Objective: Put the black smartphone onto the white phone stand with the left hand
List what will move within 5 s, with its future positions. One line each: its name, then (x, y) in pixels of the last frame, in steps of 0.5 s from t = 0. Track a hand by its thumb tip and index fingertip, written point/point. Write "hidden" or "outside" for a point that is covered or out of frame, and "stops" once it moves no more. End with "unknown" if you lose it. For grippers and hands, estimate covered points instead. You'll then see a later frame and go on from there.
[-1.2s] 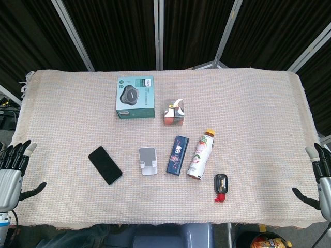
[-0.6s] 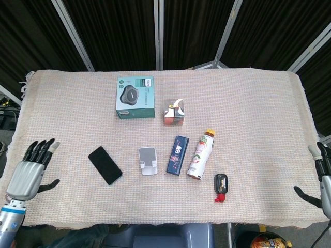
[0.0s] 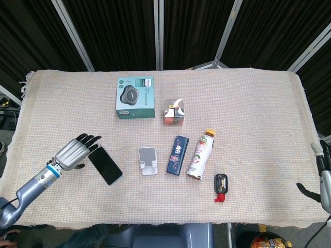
black smartphone: (105, 165) (105, 165) (105, 165) (106, 163) (109, 151) (131, 143) (141, 148) (144, 149) stops
left robot hand: (84, 165)/(97, 146) (96, 173)/(114, 156) (98, 176)/(117, 160) (98, 173)/(116, 159) (101, 163)/(120, 151) (121, 153)/(145, 157) (128, 154)/(155, 160) (132, 154)/(157, 161) (134, 154)/(159, 162) (135, 154)/(165, 159) (134, 150)/(169, 153)
right robot hand: (297, 184)/(312, 144) (299, 184)/(315, 144) (302, 183)/(318, 144) (301, 184)/(318, 144) (302, 184)/(319, 144) (304, 185)/(323, 144) (308, 185)/(329, 145) stops

